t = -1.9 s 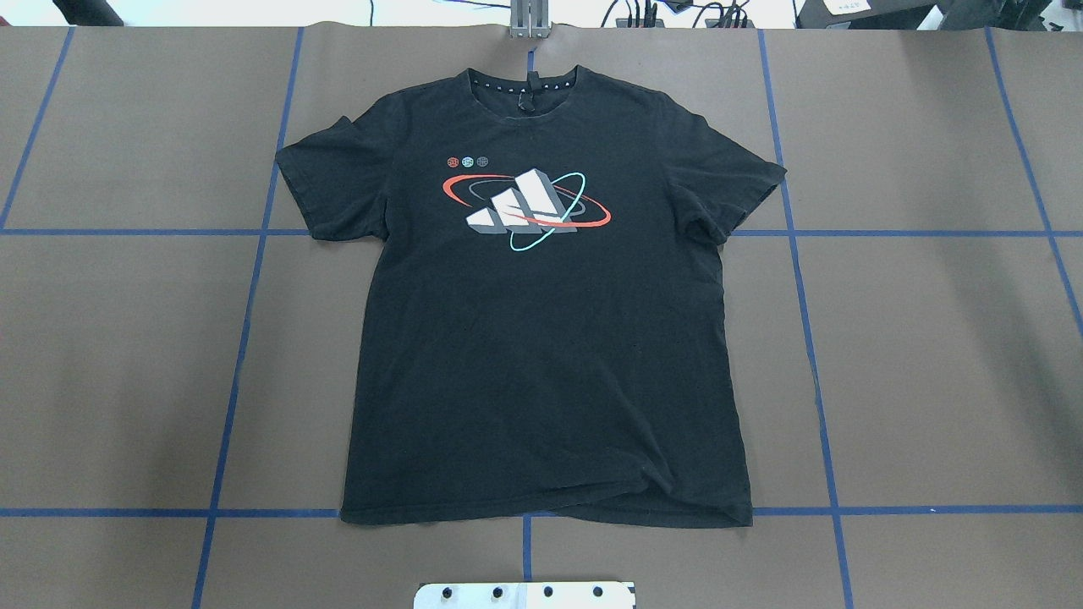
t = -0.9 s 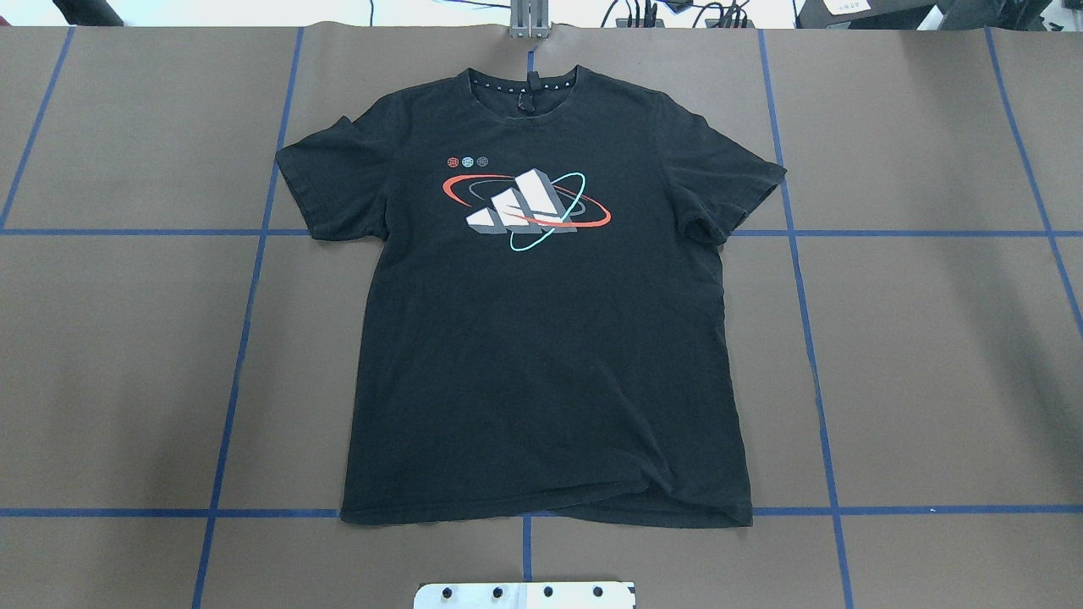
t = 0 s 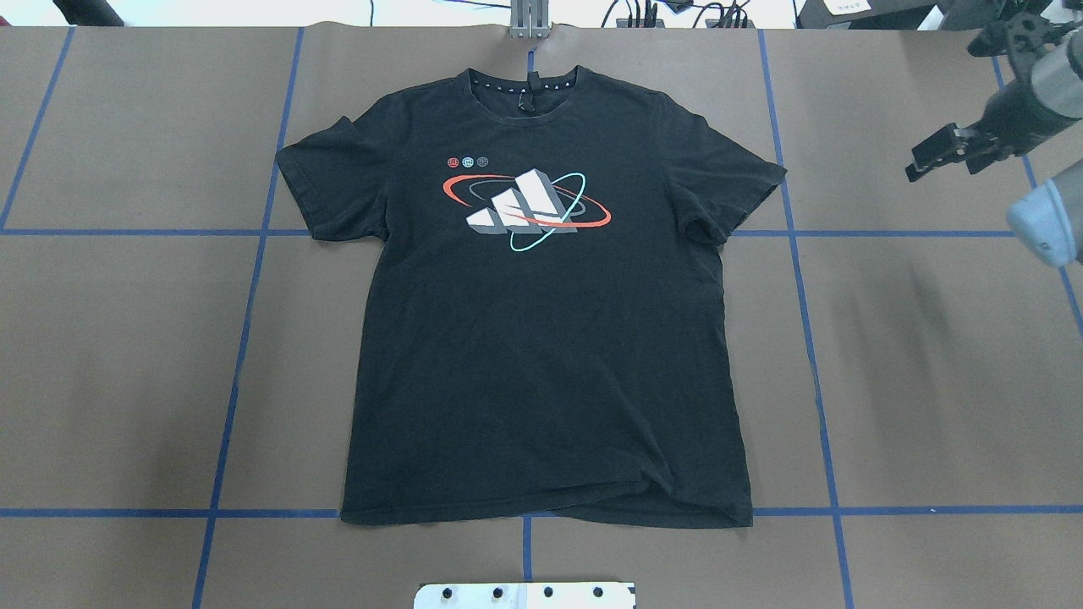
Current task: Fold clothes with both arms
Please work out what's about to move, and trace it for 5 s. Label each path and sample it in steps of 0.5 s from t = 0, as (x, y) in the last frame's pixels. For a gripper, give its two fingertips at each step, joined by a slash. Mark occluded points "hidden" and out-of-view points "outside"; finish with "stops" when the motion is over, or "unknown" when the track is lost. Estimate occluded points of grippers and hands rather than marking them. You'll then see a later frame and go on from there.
robot's right gripper: (907, 177)/(963, 170) (802, 139)/(858, 151) (782, 147)/(833, 162) (769, 167)/(815, 178) (769, 171)/(809, 180) (769, 171)/(806, 179) (771, 173)/(804, 180) (771, 173)/(801, 179) (771, 172)/(801, 179) (771, 174)/(799, 180) (780, 175)/(782, 175)

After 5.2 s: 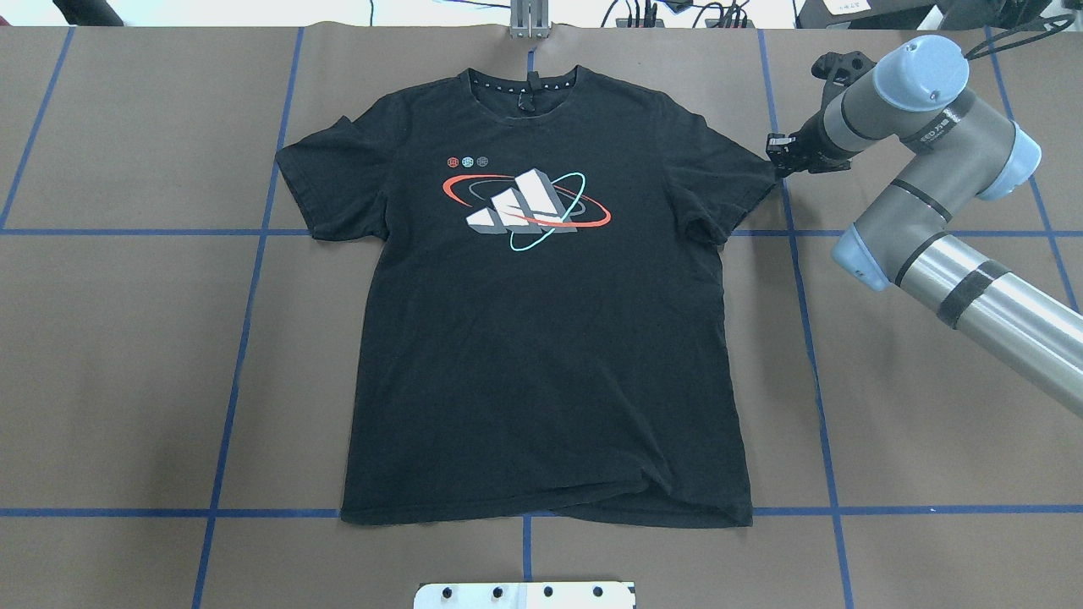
robot's left gripper: outside outside outside outside outside outside (94, 115)/(142, 129) (185, 130)/(234, 133) (230, 141)/(274, 142) (257, 145)/(289, 146) (268, 143)/(295, 145)
robot's right gripper: (779, 172)/(779, 172) (739, 153)/(739, 153) (642, 152)/(643, 152) (603, 162)/(603, 162) (594, 165)/(610, 171) (575, 153)/(630, 175) (625, 174)/(683, 199) (649, 184)/(706, 209) (655, 188)/(711, 212) stops

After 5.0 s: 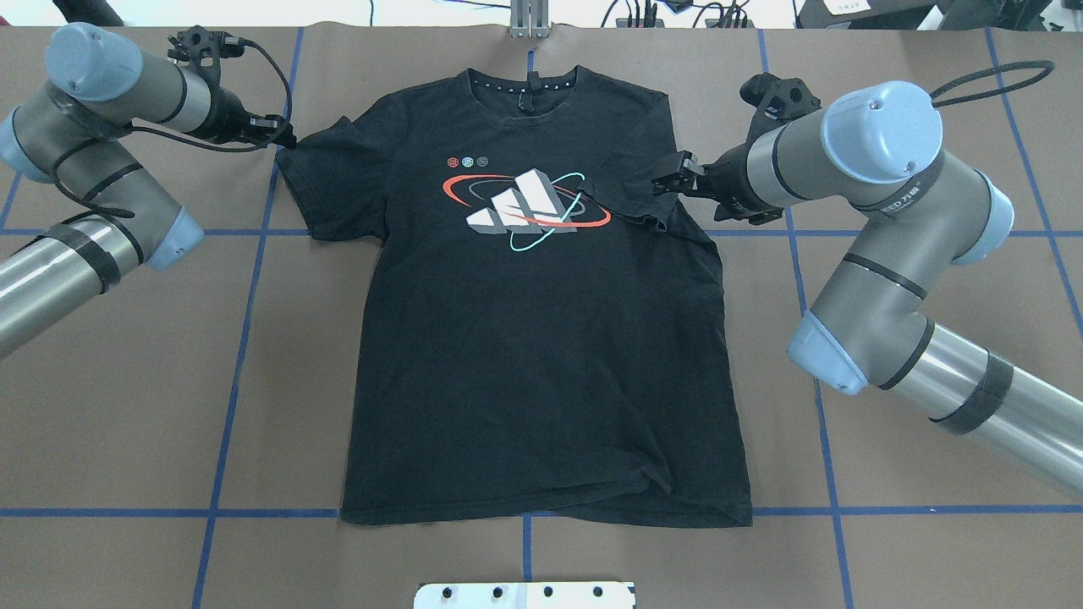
robot's left gripper: (268, 144)/(295, 145) (273, 150)/(295, 151) (272, 152)/(292, 154) (281, 153)/(283, 153) (296, 140)/(296, 140) (345, 118)/(345, 117) (407, 117)/(408, 117) (436, 138)/(436, 137) (452, 150)/(453, 150) (422, 163)/(459, 148) (402, 172)/(444, 155)
robot's right gripper: (657, 190)/(714, 214) (656, 190)/(712, 213) (656, 189)/(712, 213) (656, 188)/(713, 212) (660, 182)/(716, 207) (664, 176)/(720, 201) (665, 177)/(721, 201) (666, 177)/(722, 202) (665, 176)/(721, 201) (663, 189)/(719, 219) (684, 290)/(737, 331)

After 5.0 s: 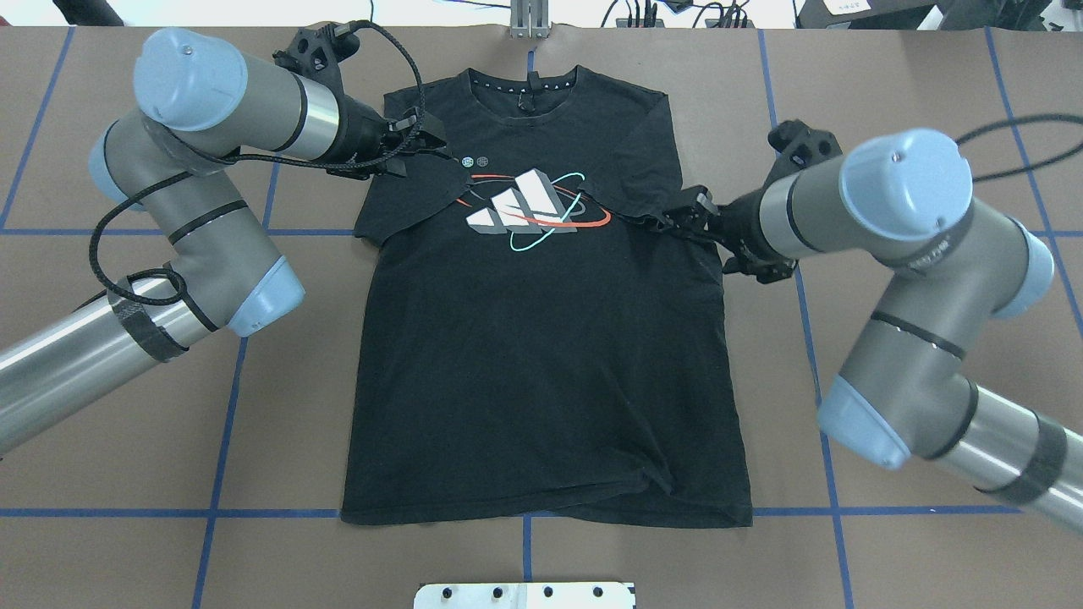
robot's left gripper: (402, 172)/(444, 155) (389, 180)/(430, 164) (381, 186)/(422, 170) (381, 187)/(422, 171) (381, 187)/(422, 171) (380, 188)/(421, 172) (379, 188)/(420, 172) (378, 188)/(420, 172) (370, 265)/(415, 242) (359, 417)/(424, 391) (328, 486)/(389, 471)
robot's right gripper: (684, 294)/(738, 334) (677, 441)/(735, 473) (707, 490)/(766, 520) (715, 497)/(768, 524) (718, 504)/(763, 527) (720, 510)/(760, 530) (741, 521)/(746, 523) (753, 526)/(754, 526) (748, 550)/(749, 550) stops

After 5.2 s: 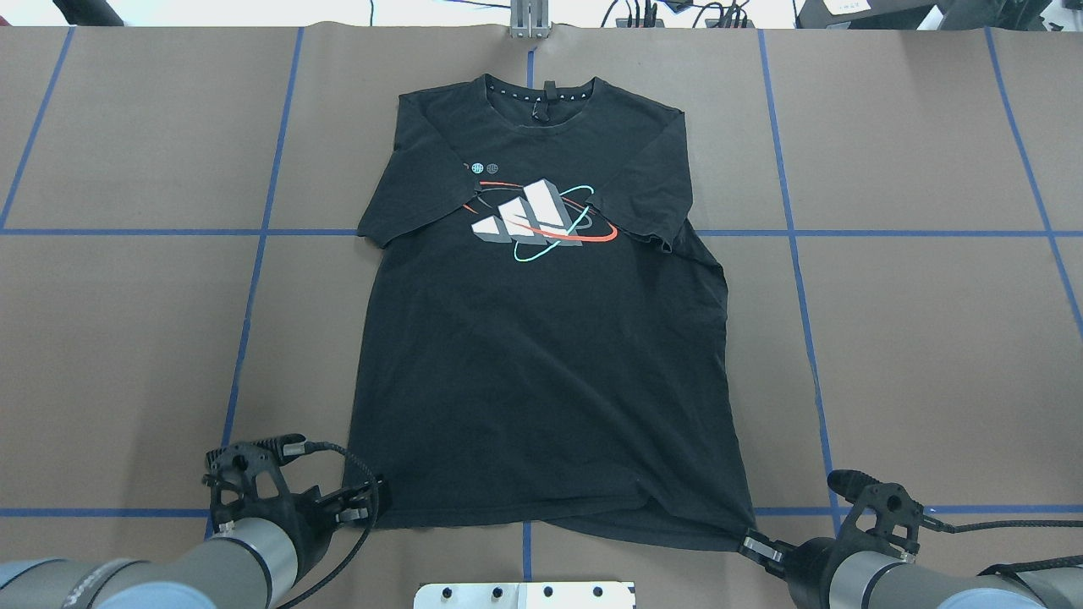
robot's left gripper: (322, 490)/(382, 479) (306, 487)/(356, 482) (312, 490)/(353, 487) (327, 494)/(366, 494) (338, 498)/(369, 499) (337, 499)/(366, 499) (338, 498)/(362, 499) (349, 499)/(349, 499) (356, 501)/(356, 501) (346, 495)/(346, 495) (343, 506)/(344, 506)
robot's right gripper: (748, 548)/(750, 548) (748, 545)/(749, 546) (747, 544)/(749, 544) (747, 542)/(748, 543) (747, 542)/(748, 543) (746, 539)/(748, 540) (747, 538)/(748, 539) (746, 538)/(747, 539) (746, 532)/(748, 533) (754, 526)/(755, 527) (770, 531)/(771, 532)

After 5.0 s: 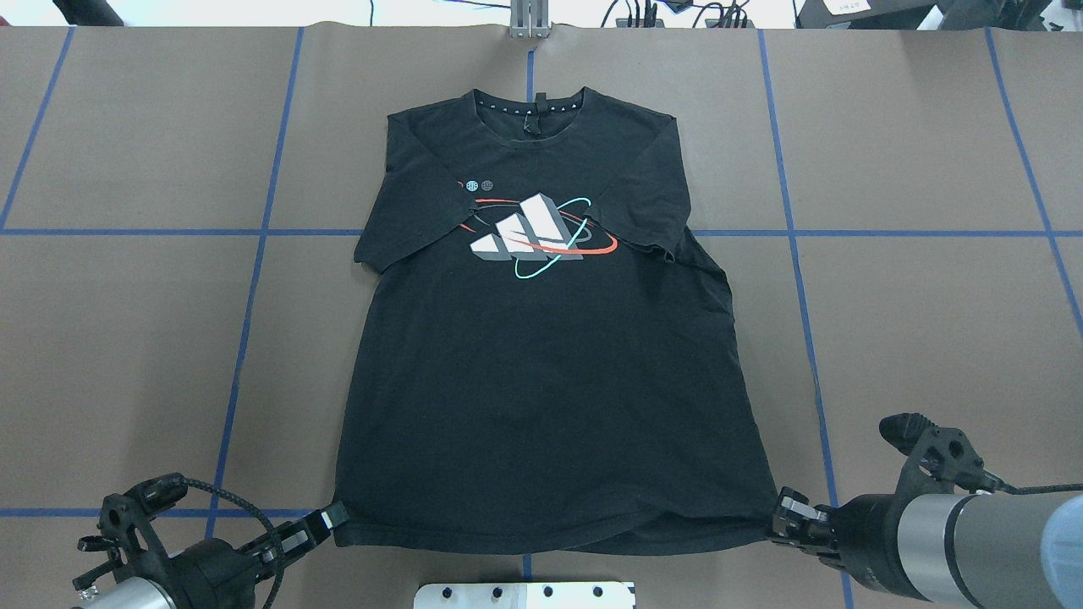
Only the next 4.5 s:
black printed T-shirt: (547, 333) (546, 336) (545, 312) (544, 247) (540, 225) (538, 213) stops
robot's left gripper: (343, 506)/(344, 506) (348, 501)/(348, 501) (340, 402)/(340, 402) (338, 271)/(338, 270) (340, 178)/(340, 178) (346, 134)/(346, 134) (356, 123)/(356, 123) (324, 97)/(338, 81) (295, 73)/(329, 25) (296, 64)/(329, 14)
robot's right gripper: (770, 531)/(772, 532) (781, 498)/(783, 499) (744, 380)/(746, 382) (753, 235)/(754, 237) (749, 164)/(750, 166) (747, 140)/(748, 141) (738, 132)/(740, 134) (688, 94)/(712, 114) (661, 134)/(704, 174) (672, 212)/(714, 255)

